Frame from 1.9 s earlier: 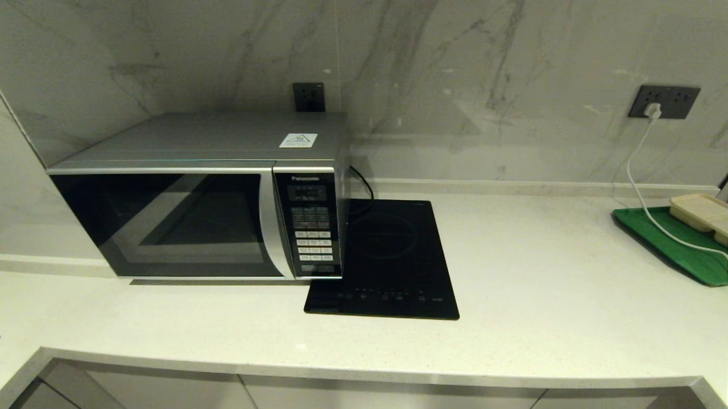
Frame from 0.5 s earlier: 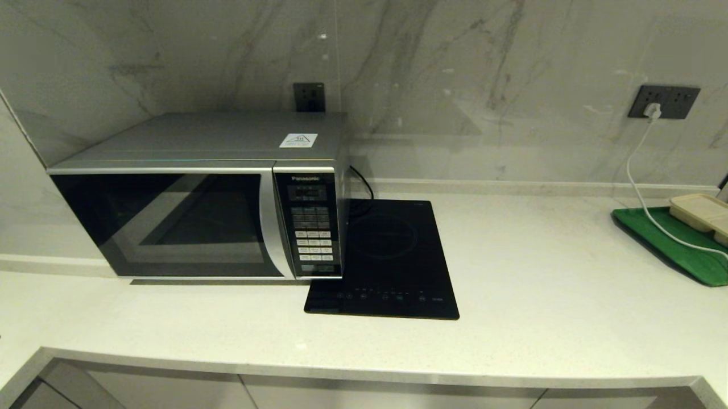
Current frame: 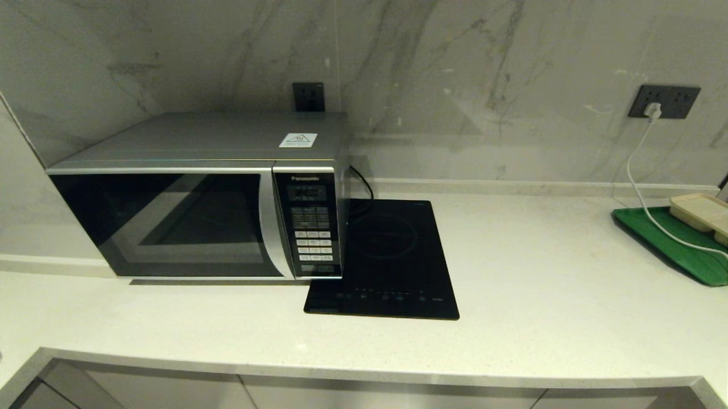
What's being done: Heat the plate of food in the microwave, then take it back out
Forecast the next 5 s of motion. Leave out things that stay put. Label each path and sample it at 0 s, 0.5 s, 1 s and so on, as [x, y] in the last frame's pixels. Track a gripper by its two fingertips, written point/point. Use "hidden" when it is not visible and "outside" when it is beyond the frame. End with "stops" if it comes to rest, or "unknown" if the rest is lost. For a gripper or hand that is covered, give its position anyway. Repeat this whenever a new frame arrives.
robot's left gripper: [6, 355]/[7, 354] [49, 388]/[50, 387] outside [131, 372]/[142, 349] [197, 291]/[200, 282] [223, 279]/[218, 289] [244, 256]/[241, 267] [259, 243]/[258, 259] [268, 243]/[269, 263] [276, 242]/[276, 264] [280, 244]/[276, 265]

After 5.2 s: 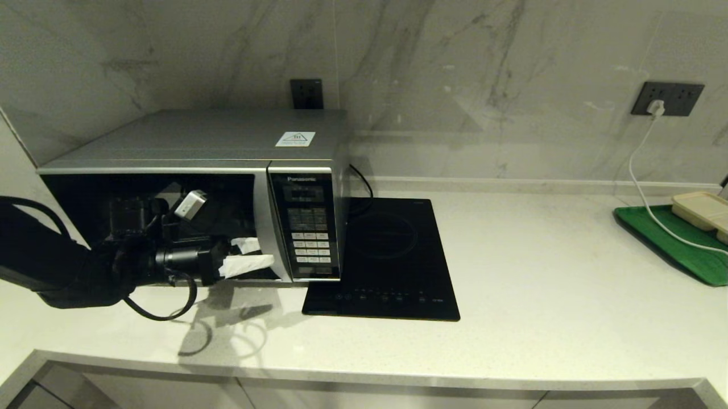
microwave door: [177, 224] [177, 226] [177, 227] [177, 227] [177, 227] [177, 227] [177, 227] [177, 227] [177, 227] [176, 233] [173, 238]
robot's left gripper: [277, 250]/[271, 268] [260, 263]/[251, 276] [240, 260]/[252, 269] [201, 253]/[202, 254] [167, 187]/[168, 187] [205, 133]/[206, 133] [230, 135]/[231, 135] [236, 159]/[237, 160] [230, 167]/[232, 168] [226, 169]/[228, 169] [142, 172]/[144, 172]

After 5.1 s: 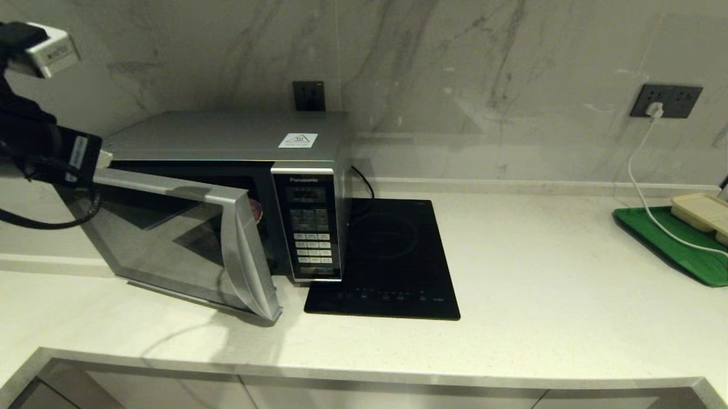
microwave door: [173, 240] [172, 240] [171, 241] [167, 246] [140, 267] [65, 304] [42, 285] [39, 278] [39, 279] stops
robot's left gripper: [113, 160]/[115, 161] [172, 147]/[173, 147] [216, 175]/[218, 176] [222, 189]/[223, 189] [158, 203]/[159, 203] [96, 233]/[98, 233] [60, 227]/[62, 227] [47, 216]/[49, 217] [39, 228]/[41, 228] [19, 240]/[21, 240] outside

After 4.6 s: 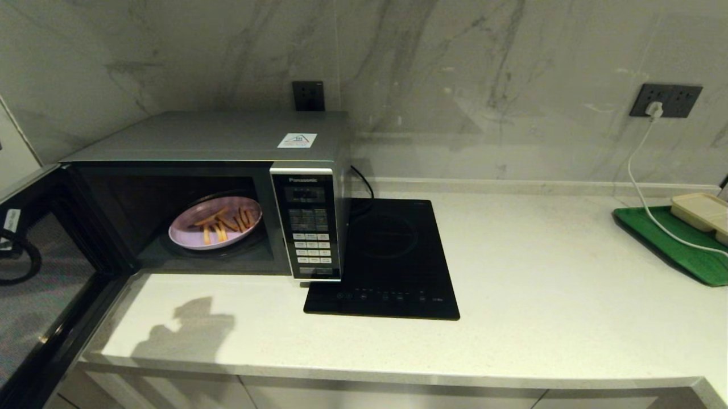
robot's left gripper: [11, 242]/[14, 243] outside outside outside outside outside [16, 244]/[18, 244] [64, 290]/[69, 294] [77, 287]/[113, 331] [133, 311]/[182, 345] [146, 303]/[186, 241]

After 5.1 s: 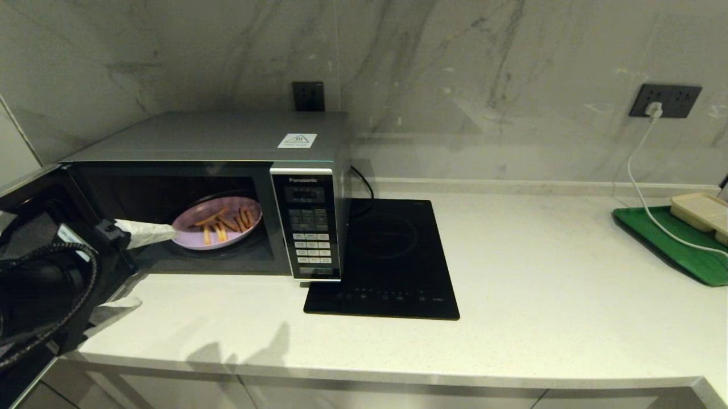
robot's left gripper: [138, 303]/[173, 234] [99, 323]/[135, 248] [115, 318]/[133, 240] [156, 311]/[168, 241] [170, 297]/[178, 235] [186, 278]/[192, 224] [183, 275]/[187, 223] [186, 273]/[190, 222] [190, 281]/[196, 231] [189, 288]/[197, 238] [194, 279]/[199, 251]

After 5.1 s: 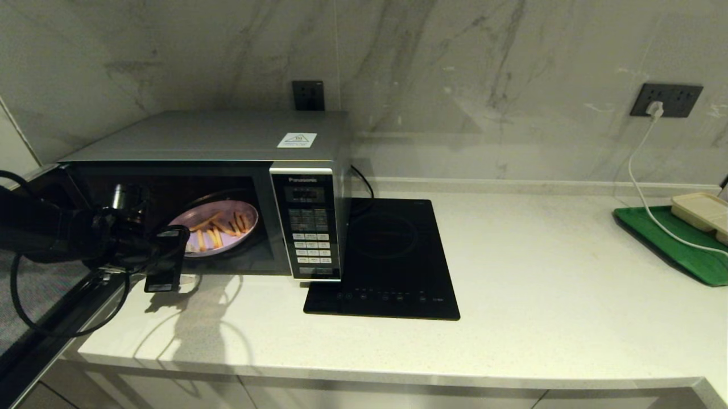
purple plate of fries: [212, 228] [212, 233] [210, 231] [209, 224] [206, 227] [200, 234] [185, 252] [184, 277] [210, 300] [244, 321] [279, 343]
robot's left gripper: [194, 277]/[198, 252] [195, 264]/[196, 262] [196, 258]/[197, 256] [195, 250]/[195, 248] [189, 255]/[190, 253] [181, 265]/[181, 263] [159, 290]/[160, 288] [153, 323]/[154, 320] [163, 335]/[165, 331] [185, 351]/[187, 348] [221, 379]/[223, 377]

